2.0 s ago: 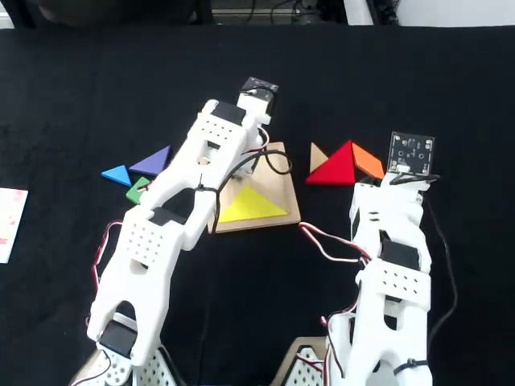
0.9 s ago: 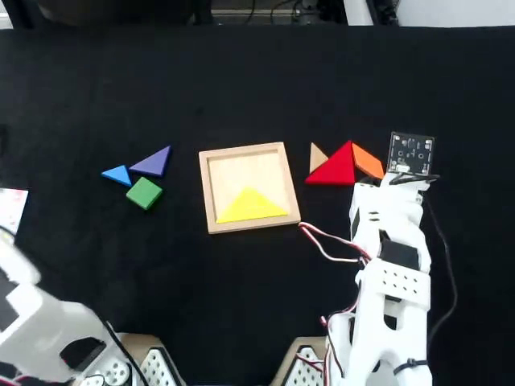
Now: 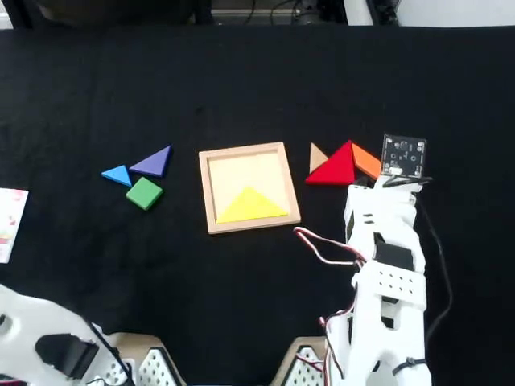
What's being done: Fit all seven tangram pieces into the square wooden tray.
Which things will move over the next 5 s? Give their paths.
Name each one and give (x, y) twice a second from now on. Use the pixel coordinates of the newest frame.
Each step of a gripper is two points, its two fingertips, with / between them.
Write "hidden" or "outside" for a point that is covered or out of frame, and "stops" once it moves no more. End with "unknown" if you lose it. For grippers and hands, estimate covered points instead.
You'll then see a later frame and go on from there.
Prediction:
large red triangle: (336, 168) (336, 168) (336, 168) (336, 168) (336, 168) (336, 168) (336, 168) (338, 170) (341, 175) (336, 177) (329, 178)
left gripper: outside outside outside outside outside (129, 178)/(175, 178) (129, 181)/(179, 177) (133, 191)/(185, 187) stops
right gripper: (394, 210)/(386, 208) (394, 210)/(386, 208) (394, 210)/(386, 208) (390, 206)/(381, 205) (386, 202)/(376, 201) (379, 188)/(367, 186) (367, 158)/(351, 155) (363, 160)/(339, 154) (362, 170)/(333, 162) (362, 168)/(334, 161) (362, 159)/(339, 154)

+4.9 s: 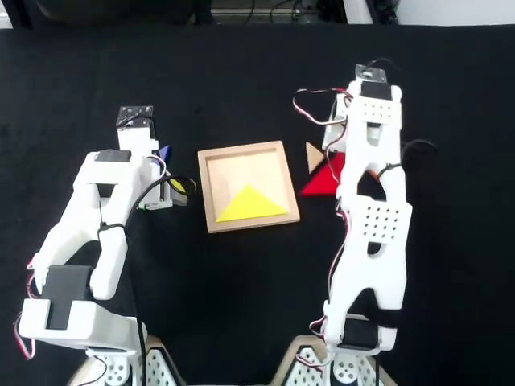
large red triangle: (330, 178) (326, 178) (319, 190) (311, 195) (311, 195) (311, 195) (311, 195) (314, 191) (314, 192) (326, 185) (332, 176)
right gripper: (362, 162)/(338, 158) (362, 146)/(343, 142) (340, 158)/(323, 155) (346, 170)/(326, 170) (356, 201)/(332, 201) (331, 191)/(301, 192) (327, 184)/(294, 188) (324, 183)/(297, 190) (323, 182)/(302, 191) (332, 182)/(312, 191) (336, 170)/(316, 180)

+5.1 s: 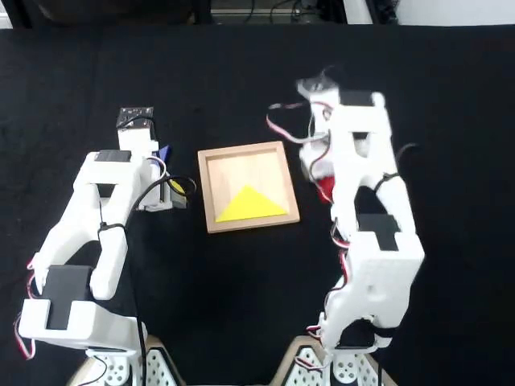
large red triangle: (332, 175) (289, 154) (258, 158) (260, 158) (271, 160) (282, 143) (289, 132) (293, 146) (296, 149) (291, 154) (280, 166)
left gripper: (134, 195)/(185, 192) (119, 215)/(170, 208) (109, 212)/(162, 208) (109, 211)/(162, 207) (109, 211)/(162, 206) (109, 211)/(162, 206) (109, 211)/(162, 206) (109, 211)/(162, 206) (110, 211)/(163, 206) stops
right gripper: (336, 167)/(316, 177) (294, 151)/(275, 163) (268, 157)/(250, 173) (269, 157)/(253, 174) (280, 157)/(265, 174) (293, 143)/(276, 158) (302, 139)/(281, 150) (305, 154)/(285, 164) (307, 156)/(287, 167) (302, 159)/(283, 171) (294, 164)/(274, 177)

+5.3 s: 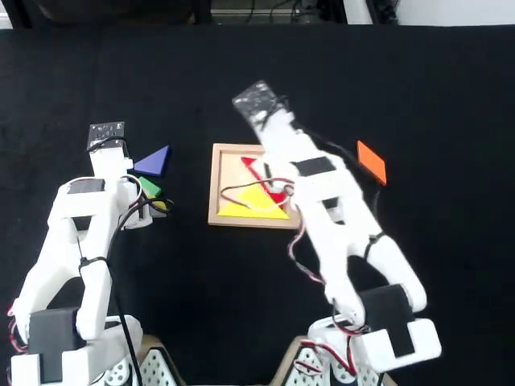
square wooden tray: (255, 186) (255, 186) (255, 186) (255, 186) (255, 186) (255, 186) (255, 186) (255, 186) (256, 188) (257, 199) (257, 201)
large yellow triangle: (254, 205) (254, 205) (254, 205) (254, 205) (254, 205) (254, 205) (254, 205) (254, 205) (257, 208) (263, 217) (265, 220)
large red triangle: (273, 175) (271, 177) (271, 177) (271, 177) (271, 176) (265, 170) (265, 169) (263, 168) (259, 169) (255, 178) (252, 179)
left gripper: (113, 211)/(167, 206) (113, 211)/(167, 206) (113, 211)/(167, 206) (118, 201)/(171, 199) (161, 176)/(215, 179) (188, 157)/(240, 162) (195, 154)/(245, 161) (197, 163)/(247, 171) (192, 195)/(240, 190) (190, 218)/(239, 220) (156, 223)/(207, 219)
right gripper: (288, 166)/(269, 180) (297, 170)/(277, 184) (299, 173)/(278, 187) (303, 179)/(284, 194) (304, 182)/(285, 198) (301, 185)/(283, 202) (299, 184)/(281, 200) (295, 177)/(276, 193) (292, 172)/(274, 188) (292, 175)/(274, 190) (276, 177)/(258, 193)

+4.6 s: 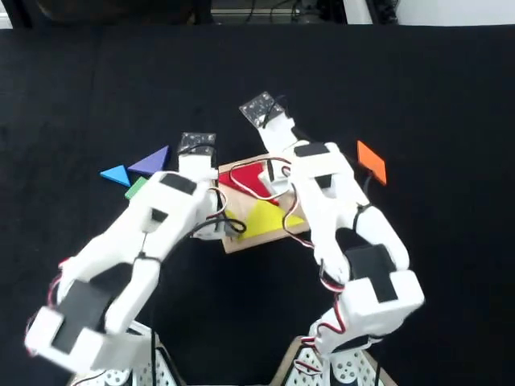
square wooden tray: (257, 201) (257, 201) (257, 201) (257, 201) (247, 200) (234, 198) (221, 197) stops
large yellow triangle: (265, 220) (265, 220) (265, 220) (265, 220) (257, 217) (247, 213) (237, 210) stops
large red triangle: (254, 180) (251, 179) (249, 179) (249, 179) (237, 181) (222, 185) (207, 188) (202, 196) (201, 205) stops
left gripper: (190, 222)/(240, 227) (148, 223)/(199, 217) (118, 224)/(169, 210) (136, 227)/(187, 215) (140, 228)/(191, 216) (140, 228)/(191, 216) (140, 228)/(191, 216) (122, 226)/(172, 210) (109, 225)/(158, 208) (113, 225)/(162, 209) (114, 225)/(163, 210)
right gripper: (292, 176)/(274, 191) (272, 177)/(254, 193) (257, 180)/(240, 196) (260, 187)/(243, 203) (253, 190)/(236, 207) (242, 192)/(227, 210) (232, 194)/(218, 213) (225, 199)/(211, 219) (227, 190)/(212, 208) (240, 181)/(224, 197) (233, 173)/(217, 189)

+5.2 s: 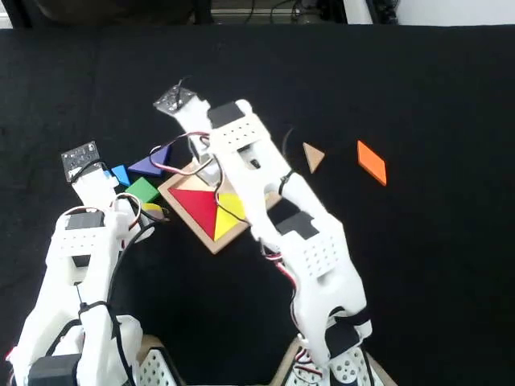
square wooden tray: (220, 197) (222, 204) (222, 204) (223, 208) (223, 211) (223, 211) (225, 209) (236, 203) (249, 196) stops
large yellow triangle: (235, 211) (237, 216) (237, 216) (237, 221) (237, 224) (237, 224) (238, 223) (246, 219) (256, 214) stops
large red triangle: (201, 207) (204, 215) (204, 215) (203, 218) (203, 220) (203, 220) (204, 218) (214, 210) (224, 200) stops
left gripper: (114, 225)/(163, 210) (114, 225)/(163, 210) (114, 225)/(163, 210) (114, 225)/(163, 210) (114, 225)/(163, 210) (114, 225)/(163, 210) (113, 223)/(163, 207) (111, 217)/(162, 200) stops
right gripper: (225, 170)/(209, 186) (229, 183)/(213, 199) (233, 180)/(217, 196) (234, 186)/(219, 202) (231, 189)/(216, 205) (229, 183)/(214, 199) (242, 170)/(227, 186) (269, 167)/(253, 180) (291, 156)/(273, 167) (306, 148)/(288, 158) (326, 166)/(307, 175)

